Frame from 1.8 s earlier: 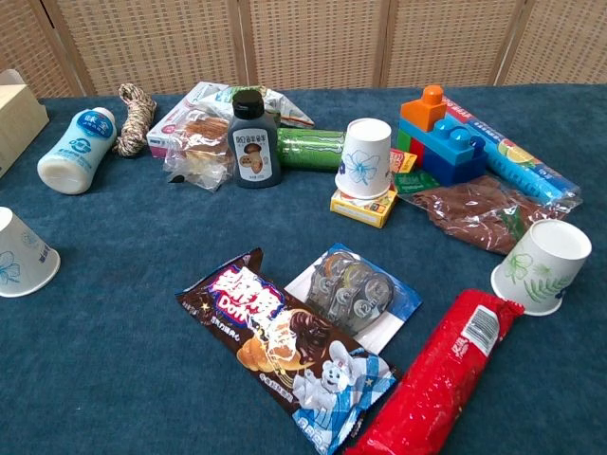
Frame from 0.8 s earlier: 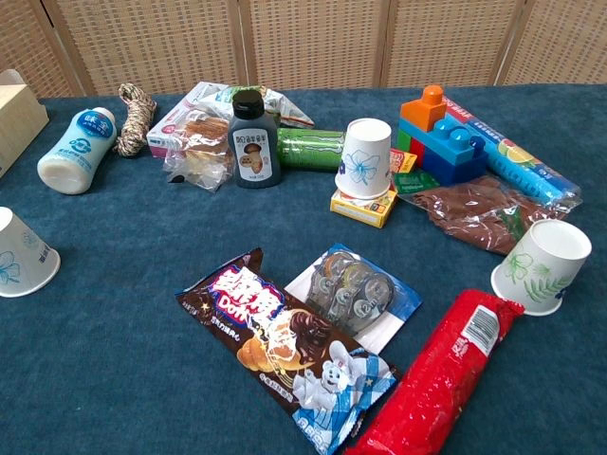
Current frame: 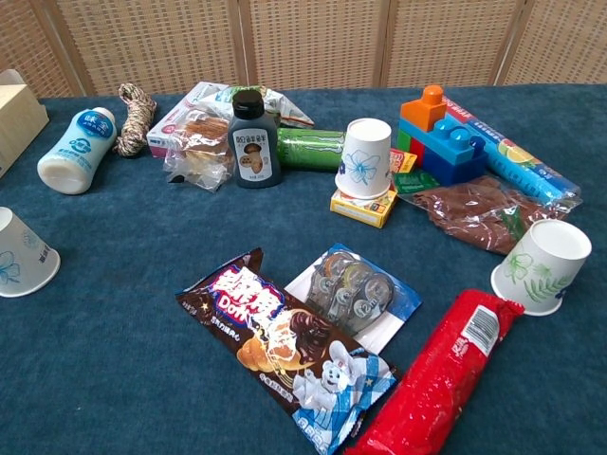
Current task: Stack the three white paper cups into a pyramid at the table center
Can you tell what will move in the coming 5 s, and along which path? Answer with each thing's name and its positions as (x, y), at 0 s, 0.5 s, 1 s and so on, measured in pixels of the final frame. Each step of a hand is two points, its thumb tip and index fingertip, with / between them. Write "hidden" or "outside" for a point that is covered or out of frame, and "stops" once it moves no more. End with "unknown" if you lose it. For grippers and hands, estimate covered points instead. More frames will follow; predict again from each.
white paper cup with blue flower: (15, 253) (14, 254) (65, 216) (127, 186) (190, 191) (214, 189) stops
left robot hand: outside (9, 261)/(47, 192) (64, 219)/(87, 164) (131, 186)/(144, 140) (197, 191)/(208, 144) (213, 196)/(235, 118) (145, 168)/(171, 66) (91, 145)/(120, 24) outside outside outside

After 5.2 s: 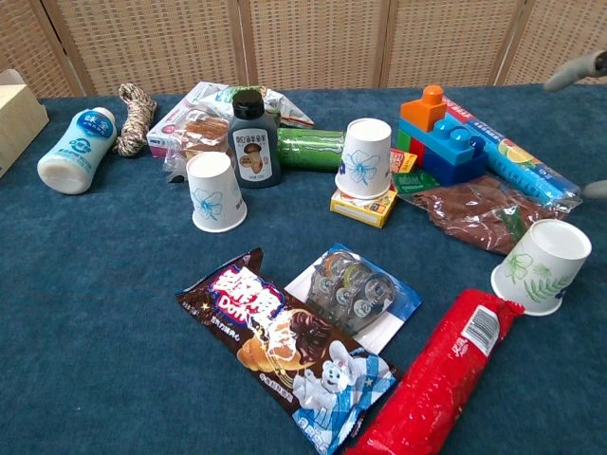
white paper cup with blue flower: (365, 159) (365, 159) (365, 159) (365, 159) (366, 159) (329, 161) (289, 190) (294, 195) (291, 199) (284, 197) (278, 200)
right robot hand: (584, 191)/(546, 88) (436, 181)/(400, 74) (381, 179)/(354, 94) (370, 167)/(354, 111) (368, 157)/(358, 121) (334, 159)/(320, 118) (290, 191)/(278, 147) (292, 195)/(283, 154) (286, 200)/(279, 159) (277, 198)/(270, 158) (271, 202)/(265, 161)

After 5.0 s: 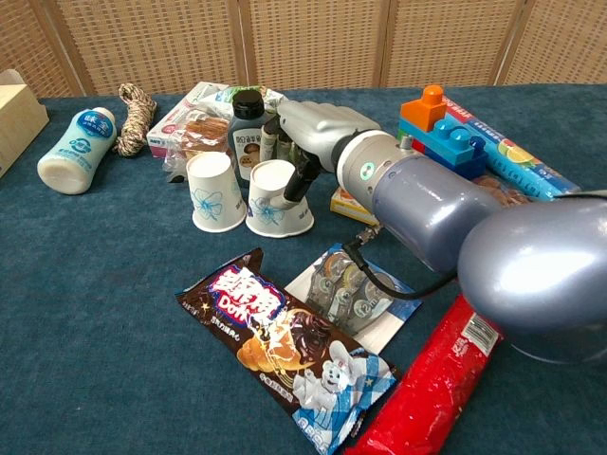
white paper cup with green leaves: hidden hidden (541, 267) (541, 267) (541, 267) (541, 267) (549, 270) (543, 270) (543, 270) (535, 267) (484, 204)
right robot hand: (271, 202)/(265, 161) (274, 205)/(255, 112) (303, 189)/(275, 87) (375, 195)/(332, 88) (449, 226)/(386, 121) (514, 247)/(434, 147) (552, 271)/(461, 170) (566, 291)/(471, 193) (580, 299)/(497, 217) (561, 281)/(510, 234) (511, 216)/(463, 168)

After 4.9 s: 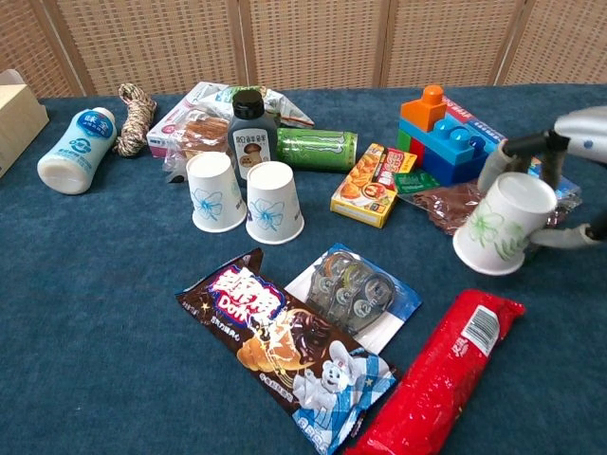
white paper cup with green leaves: (504, 224) (406, 123) (298, 112) (249, 126) (249, 123) (245, 133) (240, 137) (243, 142) stops
right robot hand: (531, 237)/(482, 189) (430, 135)/(387, 85) (316, 122)/(276, 73) (260, 136)/(225, 86) (254, 132)/(226, 84) (249, 142)/(220, 93) (245, 146)/(215, 94) (249, 153)/(208, 93) (255, 144)/(214, 81) (333, 120)/(290, 49) (432, 92)/(406, 35)

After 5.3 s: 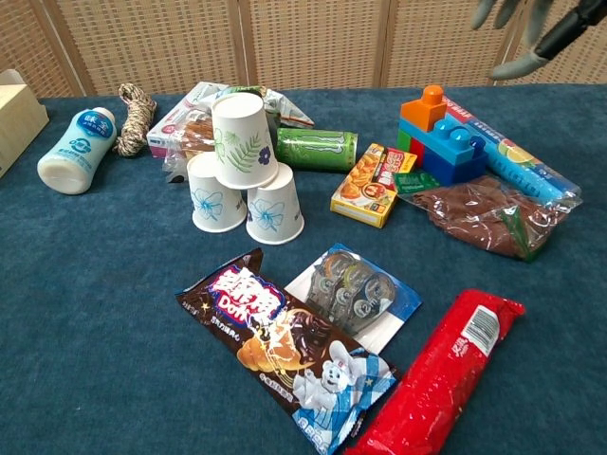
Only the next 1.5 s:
robot's right hand: (498, 32) outside outside outside

